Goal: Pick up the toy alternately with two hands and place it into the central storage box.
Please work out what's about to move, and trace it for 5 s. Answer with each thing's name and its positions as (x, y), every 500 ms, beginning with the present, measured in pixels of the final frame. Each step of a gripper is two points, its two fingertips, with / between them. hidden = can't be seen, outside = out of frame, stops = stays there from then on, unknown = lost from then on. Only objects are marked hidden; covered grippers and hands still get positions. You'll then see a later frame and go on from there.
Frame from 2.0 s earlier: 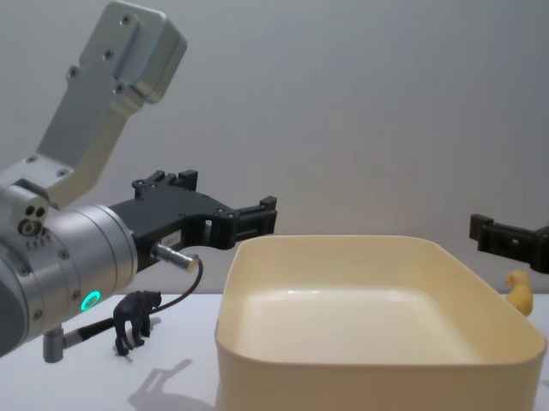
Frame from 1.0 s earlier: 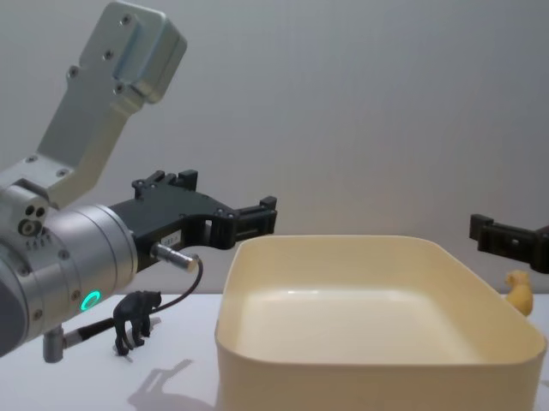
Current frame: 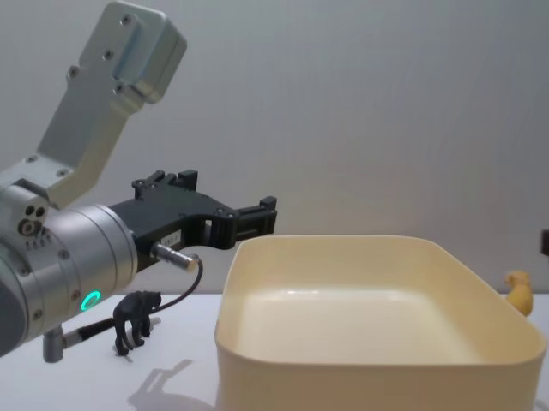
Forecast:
orange toy tiger: hidden hidden hidden hidden hidden hidden hidden hidden (520, 230) (453, 282) (387, 334)
right gripper: (545, 242)/(547, 229) outside outside outside (547, 323)/(547, 315) outside outside outside (508, 240)/(533, 233) (449, 237)/(486, 227) (391, 234)/(440, 221)

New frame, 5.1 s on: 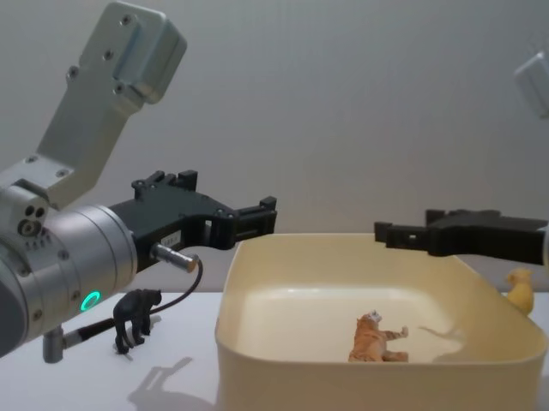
yellow toy sheep: (519, 297) (519, 297) (519, 297) (519, 297) (519, 297) (519, 297) (518, 297) (515, 296) (513, 296) (515, 262) (518, 206)
right gripper: (379, 233)/(431, 220) (457, 211)/(518, 198) (515, 229)/(547, 218) (525, 253)/(547, 243) (506, 273)/(547, 265) (497, 285)/(547, 278) (500, 301)/(547, 290) (512, 309)/(541, 300) (518, 313)/(540, 304) (516, 274)/(537, 266) (510, 209)/(531, 203)

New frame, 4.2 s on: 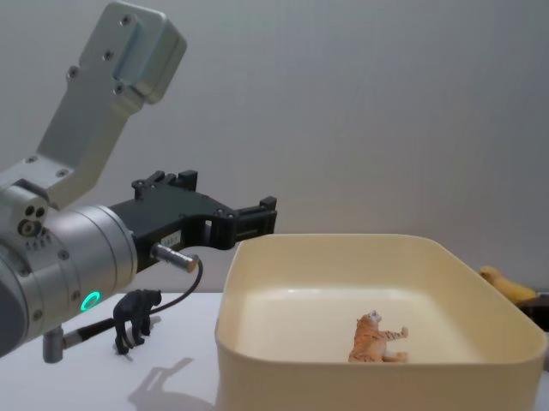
orange toy tiger: (373, 344) (373, 344) (373, 344) (368, 345) (362, 346) stops
yellow toy sheep: (513, 296) (516, 240) (519, 183) (448, 237) (359, 319) stops
left gripper: (190, 182)/(270, 213) (190, 182)/(270, 213) (190, 182)/(270, 213) (190, 182)/(270, 213) (190, 182)/(270, 213) (190, 182)/(270, 213) (190, 182)/(270, 213) (191, 185)/(271, 216) (173, 202)/(254, 229) (134, 231)/(215, 252) (107, 265)/(185, 281)
right gripper: (519, 313)/(541, 304) (514, 248)/(535, 241) (508, 183)/(528, 178) (443, 185)/(473, 180) (364, 203)/(406, 198) (389, 184)/(440, 181) (413, 165)/(474, 164) (423, 158)/(485, 157) (428, 155)/(490, 154) stops

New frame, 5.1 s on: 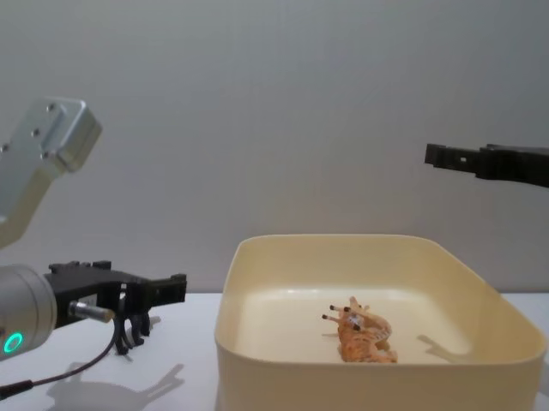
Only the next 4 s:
black toy panther: (136, 319) (136, 319) (136, 319) (131, 316) (136, 296) (170, 253) (239, 210) (297, 224) (303, 336)
left gripper: (104, 272)/(181, 288) (96, 291)/(170, 302) (97, 306)/(161, 314) (120, 315)/(147, 318) (132, 298)/(150, 303) (167, 257)/(185, 262) (238, 216)/(254, 221) (283, 172)/(318, 182) (293, 153)/(353, 175)

